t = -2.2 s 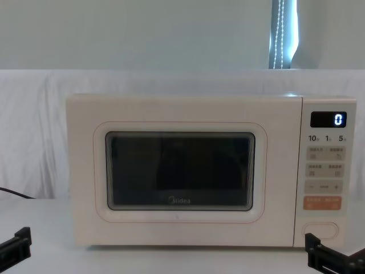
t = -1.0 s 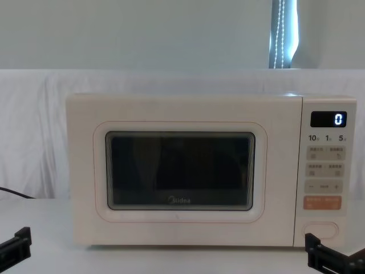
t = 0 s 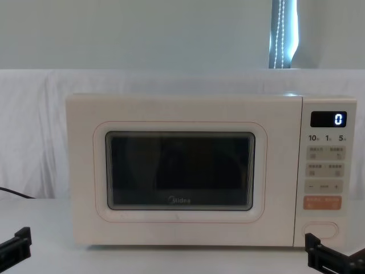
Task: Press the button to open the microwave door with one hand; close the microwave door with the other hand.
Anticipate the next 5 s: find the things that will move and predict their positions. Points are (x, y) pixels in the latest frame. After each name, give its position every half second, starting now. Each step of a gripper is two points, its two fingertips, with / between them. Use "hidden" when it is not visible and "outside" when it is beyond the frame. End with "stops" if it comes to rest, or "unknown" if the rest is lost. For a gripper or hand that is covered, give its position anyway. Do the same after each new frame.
right gripper: (310, 241)/(364, 229) (315, 239)/(362, 230) (328, 237)/(355, 232) (339, 236)/(348, 234) (341, 236)/(347, 235) (342, 223)/(348, 222) (341, 220)/(346, 219) (339, 223)/(344, 222) (330, 235)/(335, 234) (326, 234)/(331, 233) (323, 233)/(328, 231)

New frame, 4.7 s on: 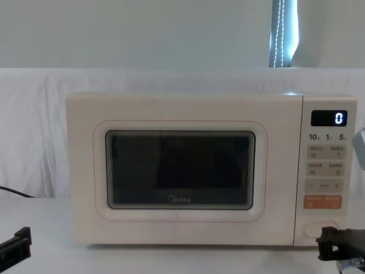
cream microwave door with window: (184, 170) (184, 170) (184, 170) (184, 170) (184, 170) (184, 170) (184, 170) (184, 170) (184, 170) (184, 170) (178, 182)
right gripper: (325, 233)/(330, 232) (321, 232)/(326, 231) (325, 231)/(330, 231) (328, 232)/(333, 231) (325, 231)/(330, 231) (319, 231)/(325, 230) (318, 231)/(323, 230) (318, 232)/(323, 232) (320, 232)/(325, 231) (322, 231)/(328, 230) (323, 230)/(328, 229)

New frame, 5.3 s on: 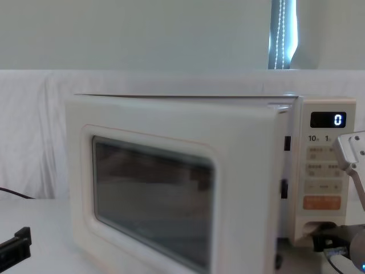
cream microwave door with window: (172, 193) (127, 194) (114, 193) stops
right gripper: (323, 229)/(328, 229) (322, 237)/(327, 236) (320, 241)/(325, 240) (323, 232)/(328, 231) outside outside outside (361, 238)/(364, 229) stops

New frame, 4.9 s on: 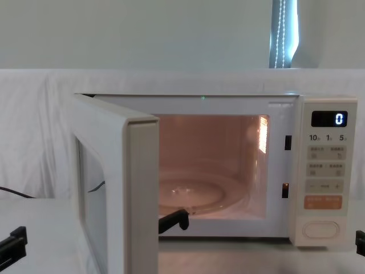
cream microwave door with window: (115, 194) (115, 194) (115, 194) (115, 194) (115, 194) (115, 194) (130, 194) (148, 193) (166, 193) (179, 189) (189, 185)
left gripper: (22, 235)/(0, 229) (13, 235)/(0, 230) outside (13, 206)/(6, 205) (7, 184)/(2, 184) (24, 171)/(19, 170) (62, 157)/(57, 156) (105, 143)/(101, 142) (149, 129)/(145, 128) (169, 124)/(165, 123) (182, 122)/(179, 120)

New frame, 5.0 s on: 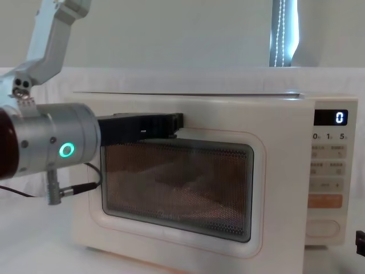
cream microwave door with window: (189, 185) (191, 179) (189, 175) (187, 172) (186, 172) stops
left gripper: (182, 122)/(179, 120) (192, 120)/(189, 118) (200, 118)/(197, 117) (203, 117)/(200, 116) (204, 118)/(201, 116) (204, 118)/(201, 117) (203, 118)/(199, 117) (179, 126)/(174, 124) (123, 146)/(117, 142) (64, 187)/(51, 182) (35, 226)/(11, 221)

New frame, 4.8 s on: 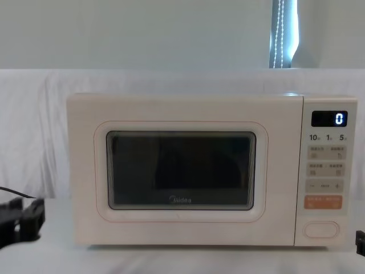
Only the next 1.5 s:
left gripper: (41, 210)/(18, 207) (26, 250)/(0, 244) (36, 248)/(0, 242) (37, 247)/(0, 241)

